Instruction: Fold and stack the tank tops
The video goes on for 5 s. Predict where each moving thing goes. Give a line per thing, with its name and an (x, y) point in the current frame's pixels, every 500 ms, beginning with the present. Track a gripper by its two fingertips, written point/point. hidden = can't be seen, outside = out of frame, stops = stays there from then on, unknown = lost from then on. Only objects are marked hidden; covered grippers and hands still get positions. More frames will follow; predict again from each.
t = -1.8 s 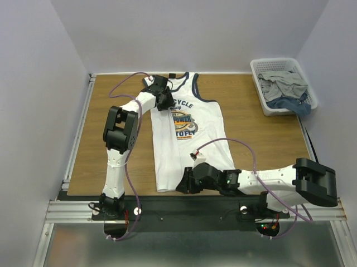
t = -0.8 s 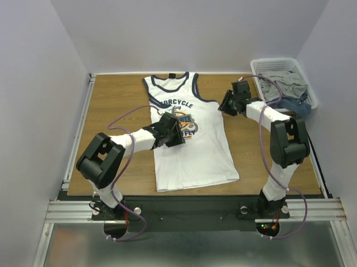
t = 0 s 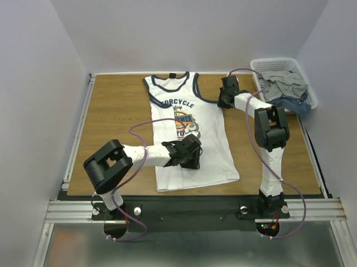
white tank top with navy trim: (190, 136) (193, 137) (189, 141) (188, 143) stops
robot's left gripper: (194, 166)/(200, 167) (195, 173)/(201, 174) (186, 181)/(191, 182) (203, 170)/(214, 174) (221, 194)/(231, 200) (226, 191)/(234, 195) (226, 193)/(230, 195) (228, 195)/(228, 195) (228, 197)/(228, 197) (221, 195)/(221, 195) (220, 195)/(220, 195)
robot's right gripper: (221, 105)/(223, 105) (225, 108)/(227, 108) (227, 114)/(232, 115) (232, 98)/(243, 102) (245, 94)/(256, 100) (244, 99)/(255, 105) (244, 99)/(255, 105) (244, 99)/(254, 105) (236, 106)/(246, 111) (225, 113)/(233, 116) (224, 118)/(230, 121)

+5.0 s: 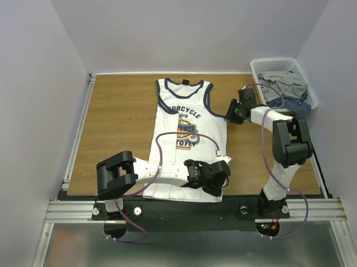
white tank top with navy trim: (187, 144) (187, 144) (187, 144) (186, 142) (185, 141) (184, 140) (182, 140) stops
robot's left gripper: (220, 195)/(220, 195) (221, 194)/(221, 194) (220, 194)/(220, 194) (220, 192)/(220, 192) (210, 190)/(210, 190) (199, 188)/(199, 188) (187, 191)/(187, 191) (181, 192)/(181, 192) (179, 192)/(179, 192) (178, 193)/(180, 193) (176, 188)/(181, 188)
robot's right gripper: (224, 118)/(230, 121) (225, 118)/(229, 120) (225, 119)/(227, 120) (230, 114)/(230, 114) (227, 111)/(227, 111) (208, 103)/(208, 103) (192, 106)/(192, 106) (188, 108)/(188, 108) (185, 107)/(185, 107) (183, 107)/(187, 109) (182, 102)/(192, 105)

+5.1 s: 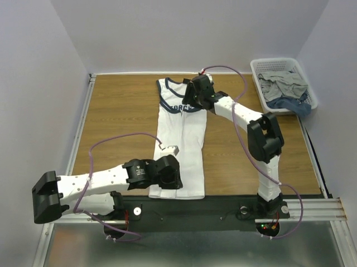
robot's left gripper: (177, 185)/(182, 185) (181, 141)/(185, 140) (186, 124)/(189, 123) (184, 126)/(186, 126) (185, 123)/(188, 122) (176, 123)/(184, 121) (145, 162)/(158, 155) (143, 176)/(156, 169) (148, 184)/(160, 177) (151, 195)/(162, 189) (158, 203)/(168, 199)
robot's right gripper: (184, 101)/(195, 103) (192, 152)/(199, 152) (195, 179)/(199, 179) (199, 186)/(202, 186) (205, 192)/(208, 193) (207, 191)/(214, 193) (203, 197)/(214, 199) (199, 198)/(209, 200) (196, 199)/(203, 200) (208, 197)/(209, 197) (209, 196)/(216, 198)

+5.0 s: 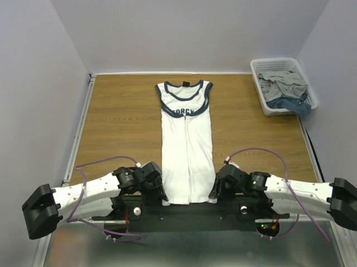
white tank top with navy trim: (187, 142) (187, 142) (187, 142) (187, 142) (187, 142) (187, 142) (186, 143) (186, 139) (186, 133) (186, 129) (186, 127)
robot's left gripper: (158, 204)/(168, 199) (158, 206)/(166, 202) (159, 204)/(167, 200) (160, 203)/(166, 200) (163, 196)/(164, 196) (164, 197)/(164, 197) (170, 204)/(170, 204) (173, 188)/(173, 188) (172, 156)/(173, 156) (171, 136)/(171, 136) (169, 128)/(169, 128)
robot's right gripper: (209, 196)/(216, 198) (210, 198)/(218, 200) (209, 197)/(218, 200) (211, 198)/(217, 200) (212, 199)/(216, 200) (213, 198)/(213, 198) (207, 201)/(207, 201) (200, 180)/(200, 180) (199, 152)/(199, 152) (199, 138)/(199, 138) (199, 128)/(199, 128)

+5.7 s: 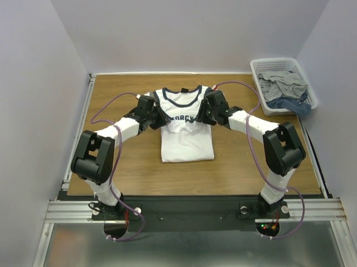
white tank top with navy trim: (185, 125) (185, 125) (185, 125) (185, 125) (185, 125) (185, 125) (185, 125) (185, 125) (185, 125) (186, 133) (187, 142)
robot's left gripper: (165, 124)/(170, 121) (164, 119)/(166, 118) (176, 128)/(176, 128) (167, 114)/(169, 113) (162, 111)/(163, 111) (173, 129)/(173, 129) (168, 124)/(170, 122) (155, 154)/(166, 147) (159, 164)/(169, 158) (162, 162)/(168, 158) (165, 163)/(165, 163)
robot's right gripper: (197, 118)/(204, 120) (199, 118)/(205, 120) (193, 125)/(197, 126) (199, 117)/(203, 118) (200, 114)/(205, 115) (202, 132)/(206, 132) (207, 143)/(212, 143) (210, 153)/(219, 155) (209, 158)/(217, 161) (207, 158)/(212, 161) (211, 161)/(211, 161)

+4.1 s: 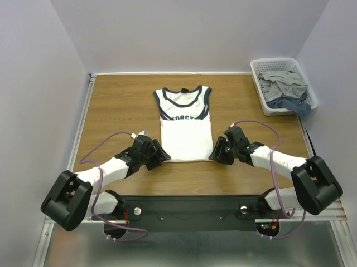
white tank top with navy trim: (185, 125) (186, 135) (187, 144) (187, 150) (187, 141) (186, 131) (185, 121) (186, 123) (193, 169) (193, 159) (192, 150)
robot's left gripper: (160, 164)/(170, 157) (163, 162)/(167, 159) (167, 167)/(167, 167) (174, 196)/(174, 196) (173, 164)/(173, 164) (167, 136)/(167, 136) (167, 116)/(167, 116) (173, 128)/(173, 128) (178, 168)/(178, 168) (174, 155)/(174, 155) (172, 146)/(172, 146)
robot's right gripper: (208, 158)/(216, 162) (207, 158)/(211, 160) (210, 164)/(210, 164) (214, 182)/(214, 182) (208, 154)/(208, 154) (207, 127)/(207, 127) (203, 112)/(203, 112) (200, 127)/(200, 127) (207, 169)/(207, 169) (209, 152)/(209, 152) (211, 142)/(211, 142)

